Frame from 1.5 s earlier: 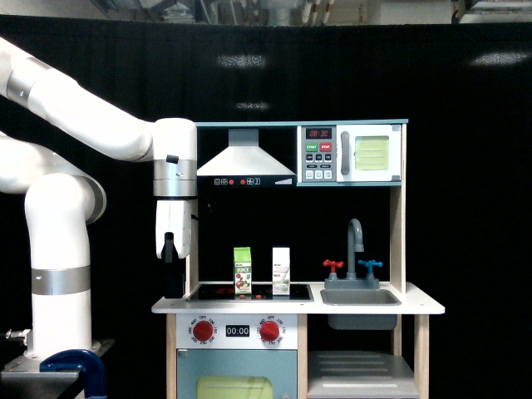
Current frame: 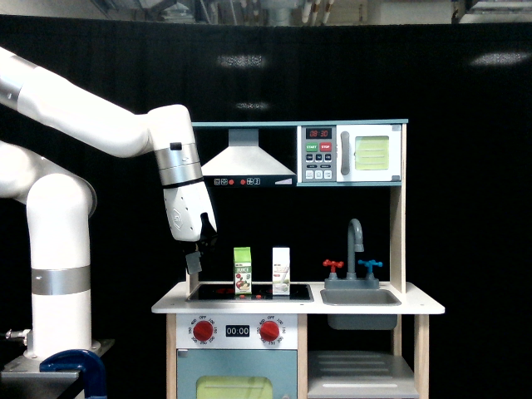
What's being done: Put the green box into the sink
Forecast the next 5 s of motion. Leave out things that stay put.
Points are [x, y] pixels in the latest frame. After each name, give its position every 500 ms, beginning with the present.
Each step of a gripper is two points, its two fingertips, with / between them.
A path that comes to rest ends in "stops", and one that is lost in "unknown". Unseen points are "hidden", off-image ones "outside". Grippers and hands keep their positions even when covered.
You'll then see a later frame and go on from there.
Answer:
gripper: [195, 270]/[216, 274] [206, 256]/[242, 255] [214, 254]/[255, 249] [213, 253]/[255, 255] [211, 250]/[253, 255] [213, 247]/[254, 252] [215, 247]/[256, 252] [214, 250]/[253, 255] [220, 252]/[259, 257] [223, 255]/[261, 260] [224, 261]/[261, 266]

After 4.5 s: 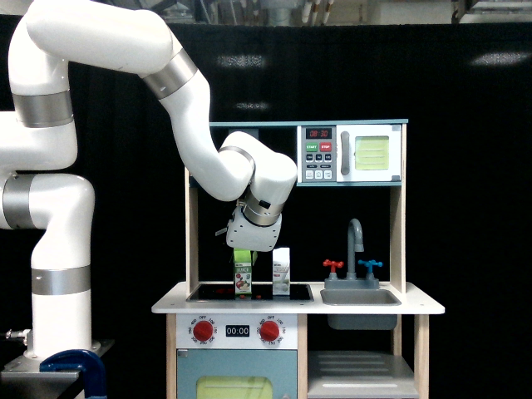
green juice carton: [243, 271] [243, 271] [243, 271] [244, 271] [244, 264] [275, 265] [308, 268] [356, 274] [352, 295] [354, 299] [354, 299]
gripper: [223, 255]/[261, 260] [224, 261]/[261, 266] [225, 266]/[261, 271] [238, 272]/[247, 273] [246, 267]/[246, 267] [273, 267]/[273, 267] [305, 269]/[305, 269] [345, 274]/[345, 274] [340, 271]/[368, 275] [328, 265]/[366, 270] [306, 255]/[345, 261]

